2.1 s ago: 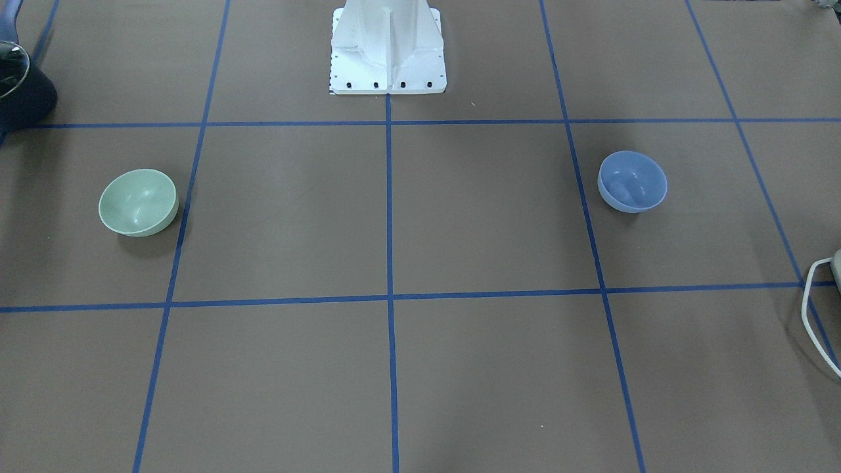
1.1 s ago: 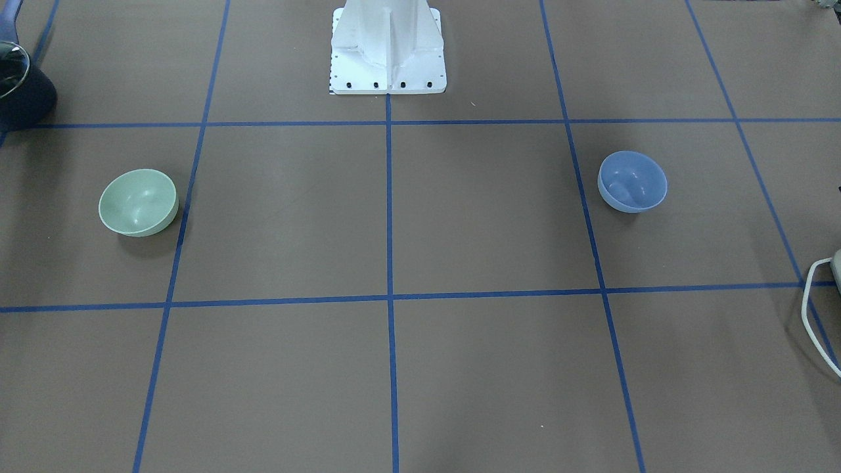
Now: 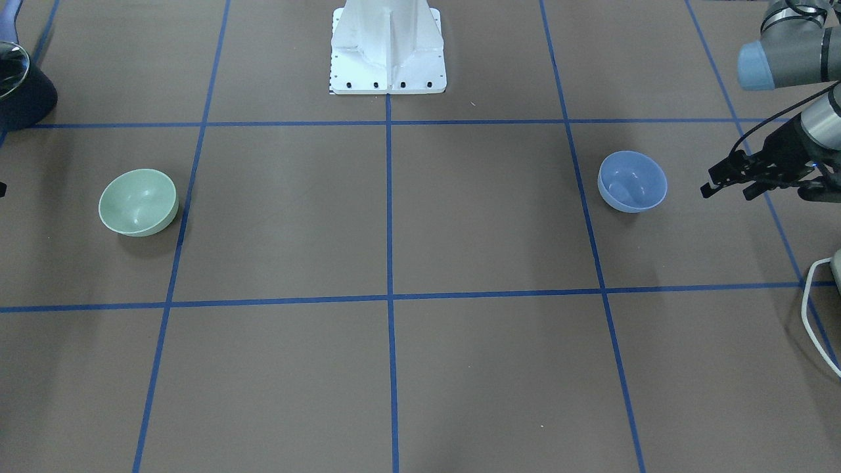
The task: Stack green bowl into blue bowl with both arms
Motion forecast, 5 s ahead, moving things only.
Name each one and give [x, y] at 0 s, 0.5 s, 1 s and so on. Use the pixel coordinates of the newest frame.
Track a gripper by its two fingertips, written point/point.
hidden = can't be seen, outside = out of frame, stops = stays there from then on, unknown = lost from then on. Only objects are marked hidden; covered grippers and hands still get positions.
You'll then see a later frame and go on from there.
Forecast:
blue bowl: [632, 181] [632, 181] [632, 181] [632, 181] [631, 182] [626, 184] [563, 191] [500, 199] [439, 208] [390, 222] [388, 226]
robot's left gripper: [745, 197]/[705, 194] [712, 194]/[673, 190] [696, 187]/[658, 183] [674, 184]/[645, 181] [663, 185]/[651, 184] [652, 187]/[650, 187] [608, 194]/[606, 194] [538, 193]/[535, 194] [470, 197]/[468, 198] [422, 212]/[420, 213] [417, 222]/[416, 223]
robot's right gripper: [5, 193]/outside [53, 199]/[4, 211] [74, 201]/[24, 214] [77, 201]/[28, 215] [78, 202]/[29, 216] [79, 203]/[30, 216] [80, 203]/[31, 216] [86, 204]/[37, 218] [97, 209]/[49, 224] [106, 209]/[59, 224] [107, 209]/[60, 223]

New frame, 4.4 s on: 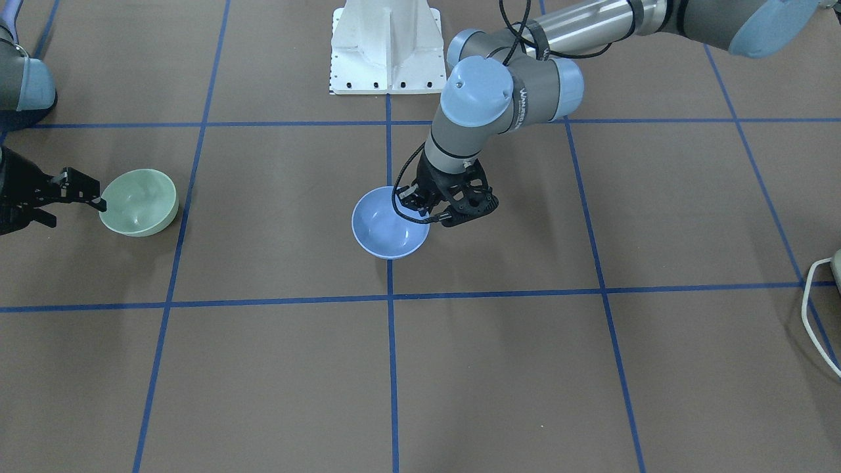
green bowl: [138, 202] [138, 202] [138, 202] [138, 202] [138, 202] [138, 202] [139, 203] [147, 207] [154, 210] [186, 214] [259, 217]
robot's left gripper: [424, 211]/[422, 212] [418, 221]/[416, 222] [416, 223]/[412, 225] [442, 215]/[405, 222] [510, 218]/[462, 223] [585, 240]/[533, 242] [596, 243]/[544, 245] [597, 244]/[545, 246] [600, 245]/[548, 248] [646, 255]/[592, 255] [676, 259]/[623, 257]
robot's right gripper: [105, 209]/[58, 224] [107, 209]/[60, 223] [107, 209]/[61, 223] [109, 211]/[64, 225] [119, 209]/[76, 223] [126, 209]/[91, 221] [122, 214]/[104, 220] [118, 216]/[114, 218] [122, 217]/[120, 218] [146, 234]/[144, 234] [215, 235]/[213, 236]

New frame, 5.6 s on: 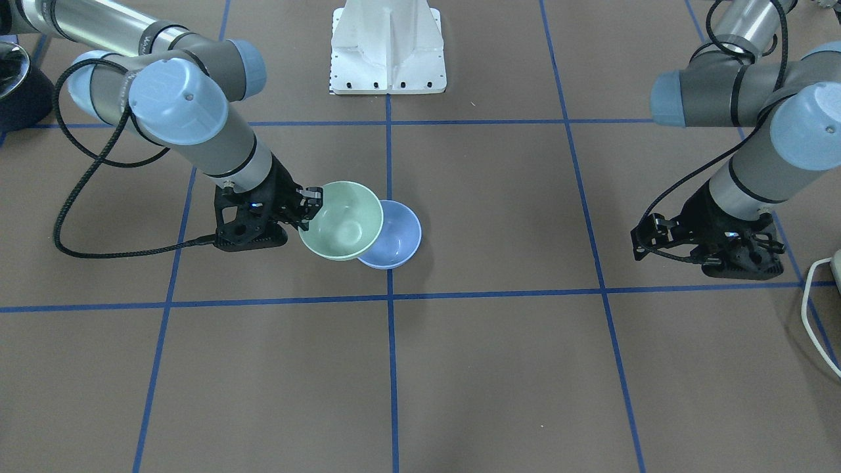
green bowl: [340, 221] [360, 223] [379, 225] [389, 226] [388, 227] [388, 228] stops
robot's left gripper: [690, 259]/[638, 255] [699, 262]/[648, 257] [700, 264]/[650, 259] [700, 265]/[651, 260] [701, 266]/[651, 261] [701, 266]/[651, 261] [701, 266]/[651, 261] [700, 266]/[651, 261] [700, 266]/[651, 261] [700, 266]/[651, 262] [710, 269]/[660, 265]
robot's right gripper: [306, 227]/[304, 227] [337, 224]/[335, 224] [347, 227]/[345, 227] [356, 238]/[354, 238] [357, 236]/[355, 237] [356, 236]/[354, 236] [353, 237]/[351, 237] [353, 237]/[351, 237] [353, 237]/[351, 237] [364, 236]/[333, 240] [364, 240]/[315, 247]

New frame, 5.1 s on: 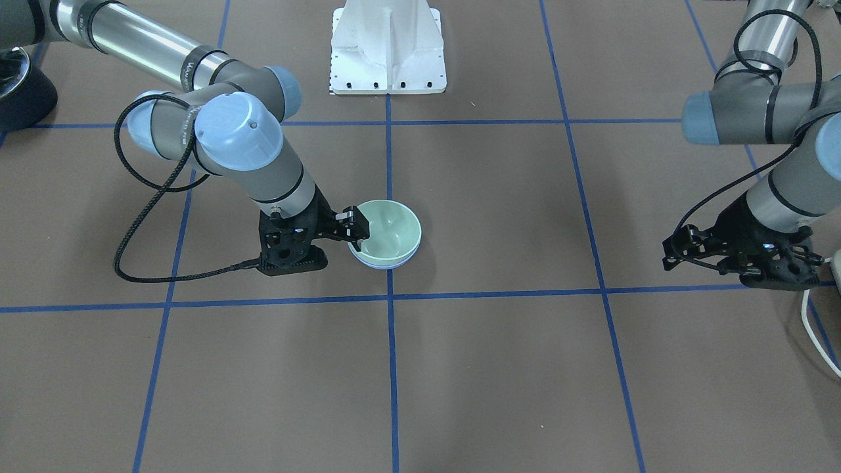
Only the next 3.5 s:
robot's left gripper: [717, 270]/[666, 266] [773, 282]/[720, 274] [829, 282]/[774, 273] outside/[796, 262] outside/[804, 250] outside/[816, 236] outside outside
robot's right gripper: [359, 247]/[309, 255] [315, 273]/[262, 281] [173, 279]/[118, 289] [18, 268]/outside outside outside outside outside

